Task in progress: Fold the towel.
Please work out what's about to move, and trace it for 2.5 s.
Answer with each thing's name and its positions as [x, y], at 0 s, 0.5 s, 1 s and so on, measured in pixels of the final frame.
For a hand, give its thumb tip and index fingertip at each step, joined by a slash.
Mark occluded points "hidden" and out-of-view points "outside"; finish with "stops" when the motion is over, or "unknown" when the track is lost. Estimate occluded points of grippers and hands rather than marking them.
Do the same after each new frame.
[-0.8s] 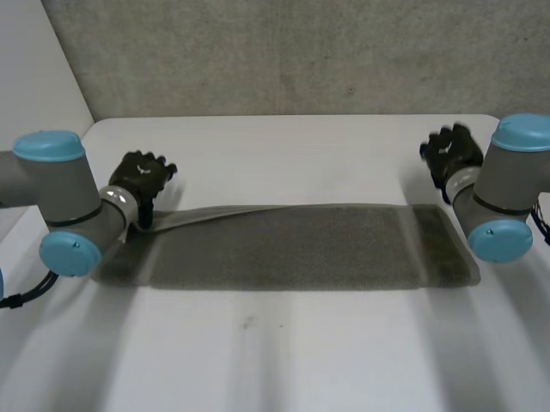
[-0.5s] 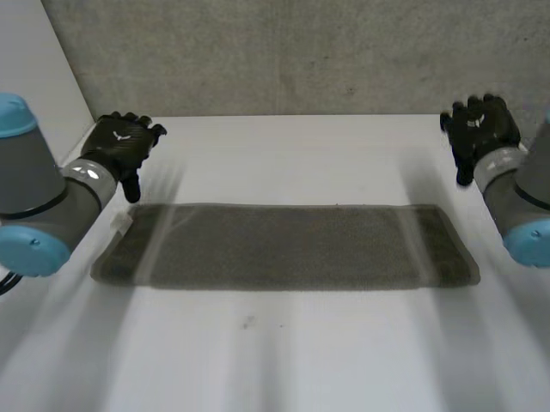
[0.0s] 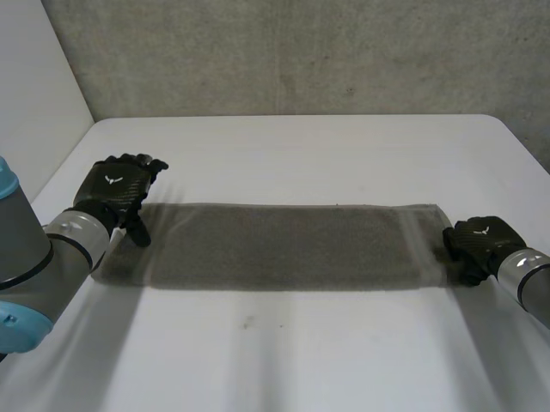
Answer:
gray towel: [286, 246] [381, 261] [321, 258] [302, 257] [288, 258] [260, 262]
left robot hand: [144, 244]/[166, 167] [143, 246]/[166, 167] [149, 251]/[173, 173] [190, 260]/[217, 182] [204, 265]/[227, 183] [168, 262]/[180, 175]
right robot hand: [458, 271]/[449, 248] outside [239, 257]/[222, 233] [318, 268]/[305, 243] [321, 296]/[310, 275] [207, 319]/[192, 308]

